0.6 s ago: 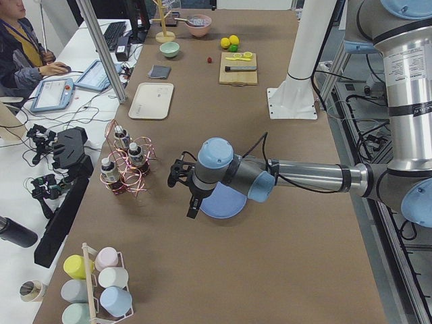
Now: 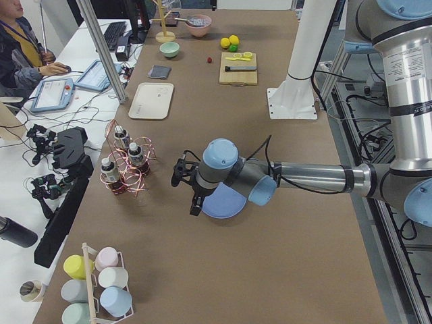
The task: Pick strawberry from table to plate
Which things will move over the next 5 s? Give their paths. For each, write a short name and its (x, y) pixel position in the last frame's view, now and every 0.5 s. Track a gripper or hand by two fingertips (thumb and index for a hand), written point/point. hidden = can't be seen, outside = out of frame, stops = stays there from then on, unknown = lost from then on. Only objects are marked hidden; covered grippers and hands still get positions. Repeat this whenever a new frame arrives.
blue plate: (221, 196) (221, 196) (221, 196) (221, 196) (221, 196) (221, 196) (222, 195) (225, 186) (219, 151) (216, 119) (219, 93)
left gripper: (194, 215)/(194, 213) (196, 216)/(197, 213) (198, 216)/(199, 214) (202, 219)/(202, 217) (206, 225)/(207, 222) (211, 228)/(211, 224) (213, 223)/(214, 221) (215, 216)/(216, 214) (212, 175)/(213, 172) (212, 138)/(212, 135) (217, 107)/(217, 105)
human hand on the left: (61, 65)/(69, 68) (54, 63)/(60, 66) (46, 60)/(50, 63) (42, 58)/(46, 62) outside outside outside outside outside (12, 33)/(17, 35) (37, 65)/(43, 70)

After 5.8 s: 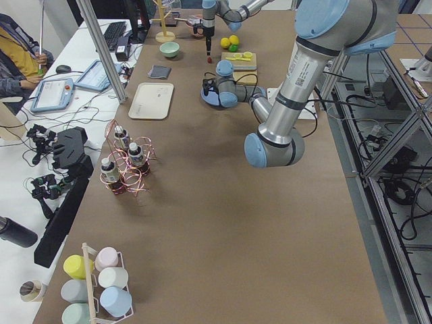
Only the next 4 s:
small red strawberry: (209, 60) (208, 61) (207, 61) (208, 67) (212, 78) (216, 88) (219, 94) stops
left gripper: (218, 107)/(219, 105) (217, 108)/(218, 106) (216, 109)/(217, 107) (211, 117)/(212, 115) (203, 132)/(204, 130) (194, 146)/(196, 144) (186, 162)/(188, 160) (179, 180)/(180, 178) (173, 194)/(173, 192)
right gripper: (209, 55)/(209, 53) (207, 59)/(207, 57) (206, 62)/(206, 60) (208, 69)/(208, 67) (212, 79)/(212, 77) (216, 90)/(216, 87) (215, 82)/(215, 79) (207, 51)/(207, 48) (200, 26)/(200, 24)
human hand on the left: (32, 80)/(39, 82) (29, 65)/(36, 67) (26, 50)/(32, 53) (26, 48)/(32, 52) (28, 61)/(34, 64) (31, 74)/(36, 77) (32, 82)/(38, 84) outside outside

